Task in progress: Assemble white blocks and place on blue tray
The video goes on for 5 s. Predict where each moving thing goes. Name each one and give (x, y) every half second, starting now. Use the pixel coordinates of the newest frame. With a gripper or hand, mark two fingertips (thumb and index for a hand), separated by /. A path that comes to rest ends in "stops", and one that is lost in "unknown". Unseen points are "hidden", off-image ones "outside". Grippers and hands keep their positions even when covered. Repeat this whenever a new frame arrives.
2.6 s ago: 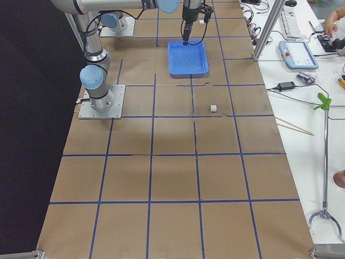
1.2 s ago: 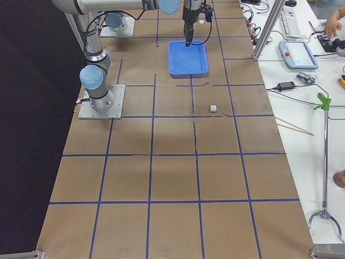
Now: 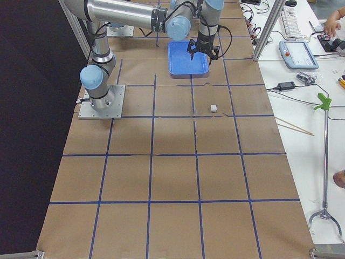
white block: hidden hidden (202, 23) (200, 31) (195, 41) (189, 52) (185, 55) (183, 55) hidden hidden hidden
robot's left gripper: (201, 20)/(203, 26) (201, 22)/(202, 25) (202, 20)/(203, 23) (202, 29)/(201, 32) (198, 42)/(194, 43) (191, 53)/(186, 54) (187, 56)/(182, 56) (185, 56)/(180, 56) (186, 57)/(181, 57) (190, 48)/(180, 49) (185, 15)/(173, 16)
robot's right gripper: (193, 60)/(209, 64) (203, 75)/(220, 76) (209, 92)/(225, 92) (209, 104)/(224, 104) (208, 108)/(222, 108) (207, 108)/(220, 108) (210, 108)/(216, 108) (213, 107)/(219, 107) (213, 98)/(218, 98) (202, 86)/(208, 86) (196, 76)/(201, 76)

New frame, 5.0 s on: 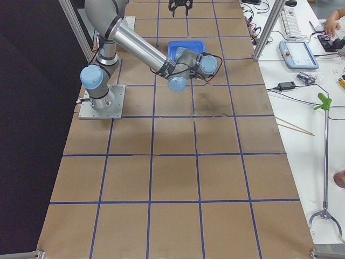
white block: hidden (195, 59) (192, 60) (187, 60) (184, 60) stops
human hand: (339, 29)/(333, 37) (338, 28)/(333, 36) (334, 27)/(328, 33) (326, 24)/(321, 27) (321, 22)/(316, 23) (323, 22)/(318, 22) (324, 24)/(319, 24) (323, 22)/(317, 22) stops
robot's left gripper: (185, 15)/(174, 17) outside/(173, 0) outside outside stops
robot's right gripper: (196, 76)/(201, 76) (194, 63)/(199, 63) (186, 55)/(191, 56) (183, 59)/(187, 59) (181, 59)/(186, 60) stops

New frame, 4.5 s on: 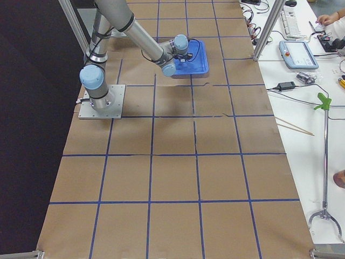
robot's right gripper: (180, 59)/(185, 60) (180, 60)/(185, 60) (180, 60)/(185, 60) (177, 58)/(189, 59) (180, 55)/(192, 56) (182, 49)/(195, 51) (185, 47)/(197, 53) (189, 48)/(197, 58) (188, 42)/(190, 52) (184, 34)/(183, 45) (184, 34)/(183, 44)

